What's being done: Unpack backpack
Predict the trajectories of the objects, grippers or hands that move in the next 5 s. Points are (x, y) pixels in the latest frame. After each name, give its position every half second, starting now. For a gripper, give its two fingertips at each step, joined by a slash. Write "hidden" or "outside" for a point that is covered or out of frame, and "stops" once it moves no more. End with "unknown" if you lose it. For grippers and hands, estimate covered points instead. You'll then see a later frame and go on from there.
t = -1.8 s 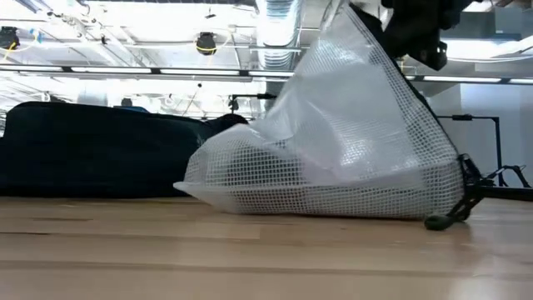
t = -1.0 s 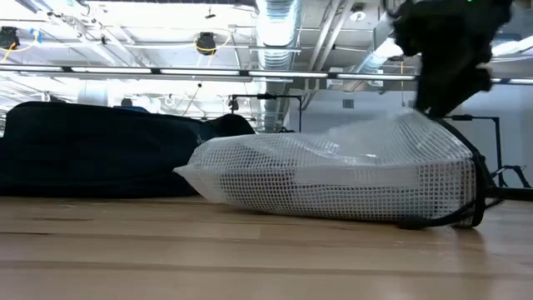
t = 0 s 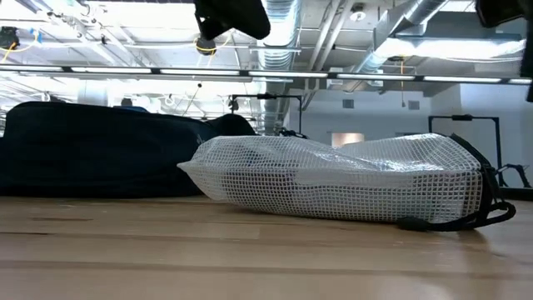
white mesh zipper pouch: (341, 178) (341, 178) (341, 178) (341, 179) (341, 180) (341, 180) (340, 182) (340, 183) (340, 183) (313, 170) (267, 161)
robot's left gripper: (268, 37)/(268, 37) (277, 64)/(277, 64) (284, 70)/(284, 70) (278, 85)/(278, 85) (278, 85)/(278, 85) (285, 76)/(285, 76) (301, 52)/(301, 52) (287, 54)/(287, 54) (289, 52)/(289, 52) (286, 50)/(286, 50) (280, 45)/(280, 45)
robot's right gripper: (531, 76)/outside outside outside outside outside outside outside outside outside (369, 154)/(369, 154) (288, 116)/(296, 127)

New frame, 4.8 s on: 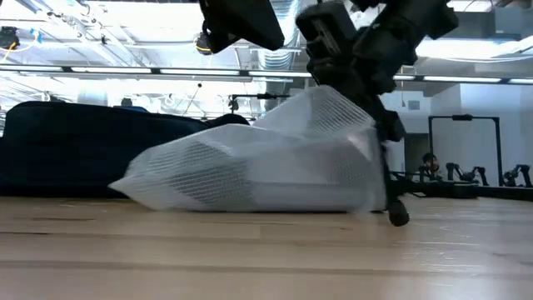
white mesh zipper pouch: (271, 160) (261, 162) (251, 165) (243, 167) stops
small black box: hidden hidden hidden hidden hidden hidden hidden hidden (203, 64) (158, 77) hidden
robot's left gripper: (282, 47)/(282, 47) (280, 45)/(280, 45) (280, 45)/(280, 45) (281, 49)/(281, 49) (255, 72)/(255, 72) (208, 98)/(208, 98) (209, 97)/(209, 97) (193, 63)/(193, 63) outside outside outside
robot's right gripper: (310, 140)/(311, 141) (286, 97)/(304, 128) (371, 73)/(379, 98) (384, 102)/(387, 109) (327, 138)/(336, 140) (320, 184)/(330, 180) (323, 171)/(324, 170) (301, 96)/(302, 96) (216, 30)/(216, 31) (164, 89)/(166, 90) (183, 141)/(194, 138)

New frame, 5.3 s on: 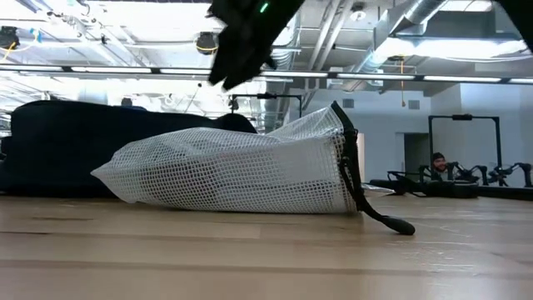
black cable bundle: (401, 185) (401, 185) (401, 185) (401, 185) (401, 186) (400, 171) (400, 153) (400, 167) (393, 185) (383, 185) (352, 125)
black oblong device: (451, 190) (451, 190) (451, 190) (451, 190) (451, 190) (451, 190) (451, 190) (450, 190) (447, 190) (441, 189) (418, 186)
robot's left gripper: outside outside (112, 10)/(112, 10) outside outside outside outside stops
robot's right gripper: (208, 85)/(220, 90) (338, 57)/(340, 59) (413, 97)/(416, 92) (411, 145)/(433, 141) (388, 189)/(413, 185) (391, 183)/(394, 183) (383, 133)/(383, 133) (383, 160)/(396, 161) (369, 185)/(392, 188) (365, 190)/(385, 194) (350, 168)/(350, 168)

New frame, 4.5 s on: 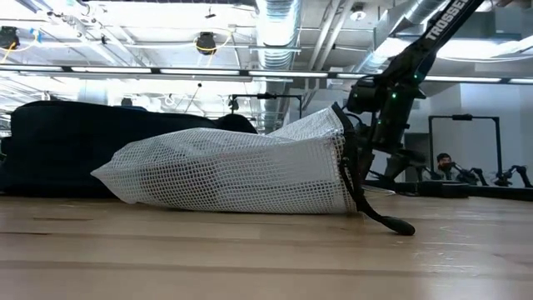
white mesh zipper pouch: (243, 167) (239, 170) (235, 173) (233, 174) (233, 174) (233, 176) stops
black cable bundle: (383, 185) (352, 125) (320, 65) (281, 22) (218, 24) (178, 84) hidden hidden hidden hidden hidden
black oblong device: (441, 189) (418, 186) (395, 183) (371, 184) (350, 188) (350, 188) (350, 188) (350, 188) (350, 188) (350, 188) (346, 176)
robot's right gripper: (365, 190)/(385, 194) (350, 168)/(350, 168) (299, 69)/(299, 69) outside (216, 13)/(216, 13) (159, 71)/(162, 77) (166, 57)/(179, 82) (196, 90)/(212, 112) (288, 124)/(300, 130) (319, 164)/(322, 162) (329, 195)/(332, 193)

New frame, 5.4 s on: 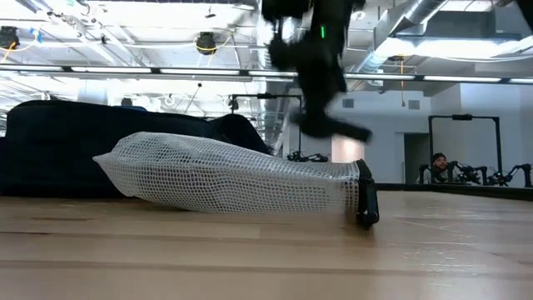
black oblong device: (331, 127) (204, 42) (168, 95) (162, 96) hidden hidden hidden hidden hidden hidden hidden
robot's right gripper: (315, 135)/(315, 135) outside/(185, 0) (148, 76)/(151, 80) (168, 35)/(175, 54) (256, 54)/(259, 67) (390, 61)/(380, 74) (378, 159)/(367, 157) (333, 172)/(327, 167) (341, 185)/(336, 181) (400, 196)/(389, 193) (466, 203)/(451, 198)

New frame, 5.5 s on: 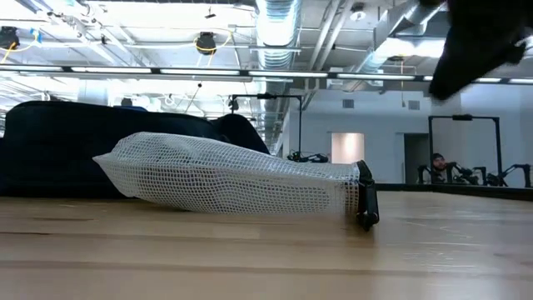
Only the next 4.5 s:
white mesh zipper pouch: (232, 178) (232, 178) (232, 178) (233, 179) (237, 151) (242, 122) (246, 94) (275, 85) (286, 82) (283, 82)
robot's left gripper: outside (314, 72)/(314, 56) (351, 156)/(362, 198) (348, 176)/(355, 216) (341, 183)/(350, 215) (356, 166)/(356, 166) outside outside outside outside
robot's right gripper: (435, 92)/(437, 97) (451, 23)/(449, 31) (451, 26)/(448, 33) (464, 15)/(459, 23) (468, 13)/(462, 20) (464, 17)/(459, 23) outside outside outside outside

